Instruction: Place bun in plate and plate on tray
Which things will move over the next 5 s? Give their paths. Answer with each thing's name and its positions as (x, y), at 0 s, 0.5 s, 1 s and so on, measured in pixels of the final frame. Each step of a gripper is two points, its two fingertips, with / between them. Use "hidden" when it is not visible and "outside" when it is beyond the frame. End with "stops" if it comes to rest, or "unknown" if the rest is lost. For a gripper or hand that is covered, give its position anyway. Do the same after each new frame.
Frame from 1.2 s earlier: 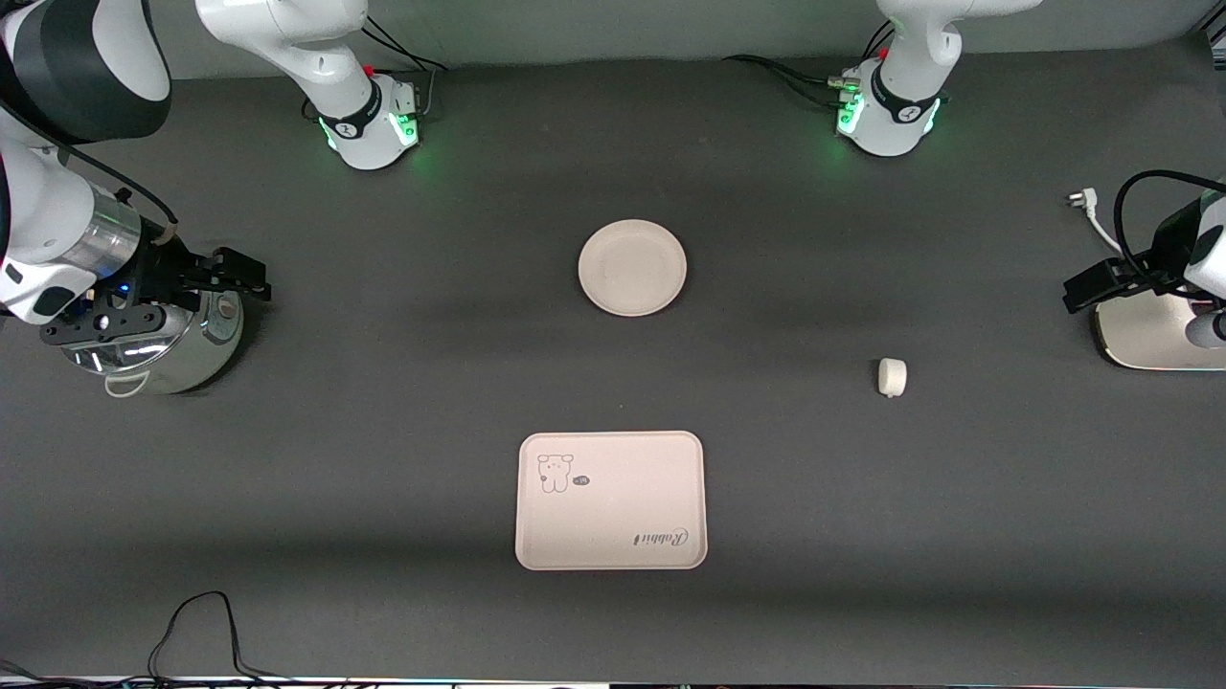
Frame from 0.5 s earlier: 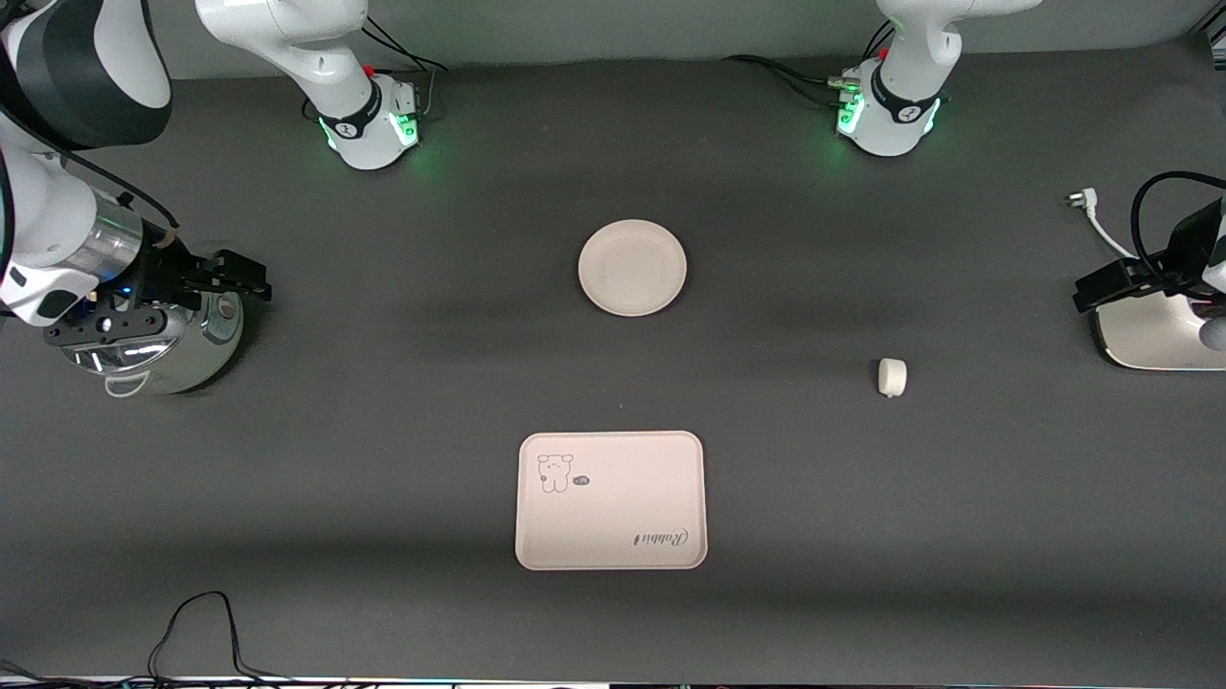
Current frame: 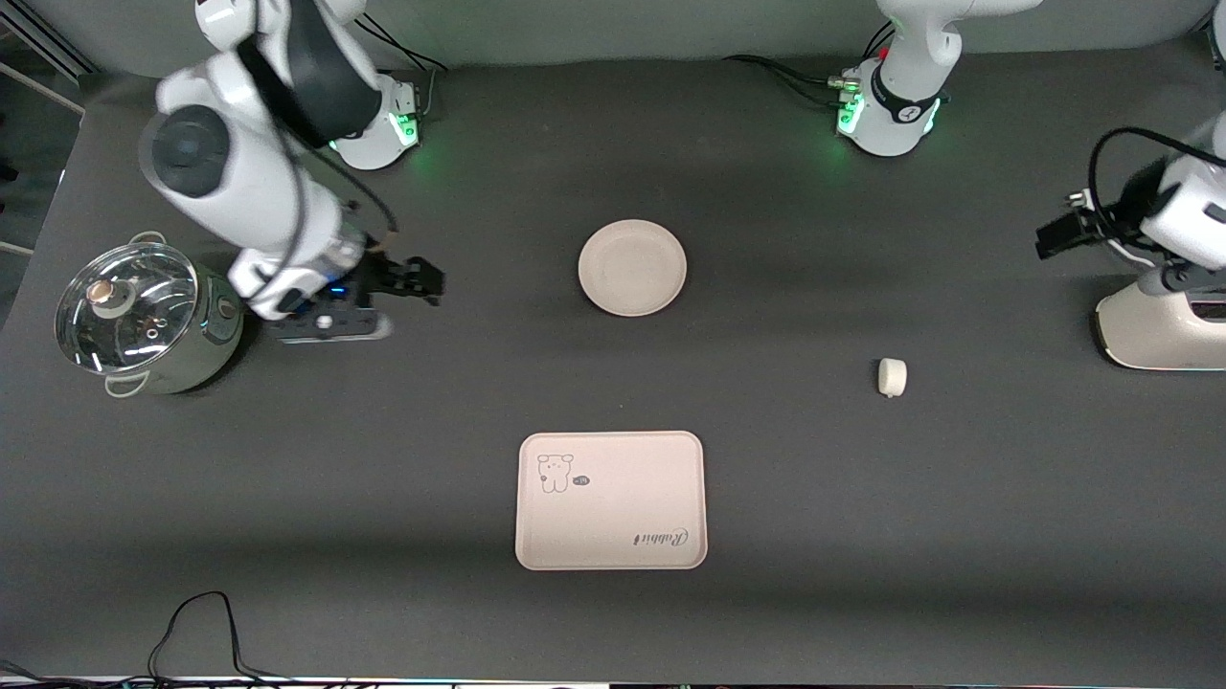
round cream plate: (632, 266) (632, 266) (632, 266) (632, 266) (632, 266) (633, 270) (634, 274) (635, 279) (637, 295) (638, 335) (652, 335)
small white bun: (891, 377) (891, 377) (891, 377) (891, 377) (891, 377) (891, 376) (891, 374) (866, 362) (764, 315) (671, 285) hidden
robot's left gripper: (1042, 252)/(1118, 238) (980, 274)/(1049, 265) (917, 341)/(975, 335) (868, 374)/(920, 370) (860, 379)/(909, 379) (871, 381)/(900, 381) (880, 382)/(897, 382) (869, 363)/(888, 362) (757, 315)/(776, 312) (681, 290)/(700, 285) (635, 329)/(655, 322)
robot's right gripper: (371, 303)/(433, 300) (481, 295)/(536, 291) (529, 282)/(579, 277) (539, 290)/(588, 285) (556, 283)/(602, 277) (558, 288)/(594, 285) (578, 286)/(583, 286) (581, 280)/(583, 280) (582, 288)/(584, 288) (575, 330)/(577, 330) (591, 320)/(593, 320)

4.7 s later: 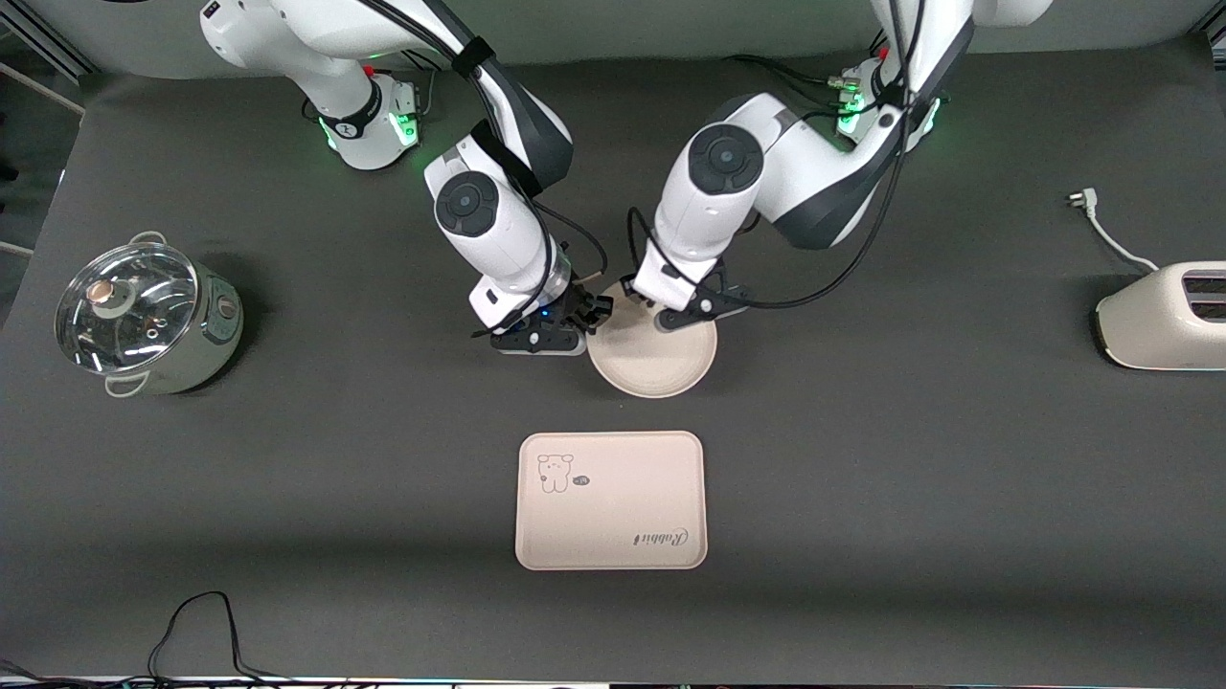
round cream plate: (651, 339) (653, 331) (640, 350) (646, 465) (620, 518) stops
small white bun: (638, 297) hidden (628, 362) (633, 475) (601, 522) (583, 525) (578, 517) (595, 504) stops
robot's left gripper: (646, 302)/(665, 297) (625, 338)/(658, 327) (635, 350)/(689, 330) (807, 397)/(868, 376) (901, 409)/(966, 393) (958, 366)/(1026, 350) (1036, 305)/(1109, 282) (1084, 283)/(1160, 263) (1060, 285)/(1134, 267) stops
robot's right gripper: (590, 329)/(593, 329) (592, 319)/(595, 319) (577, 346)/(580, 346) (588, 458)/(590, 458) (562, 515)/(571, 515) (531, 491)/(580, 490) (369, 398)/(431, 393) (262, 321)/(329, 319) (209, 303)/(275, 302) (209, 292)/(274, 290) (221, 286)/(286, 283)

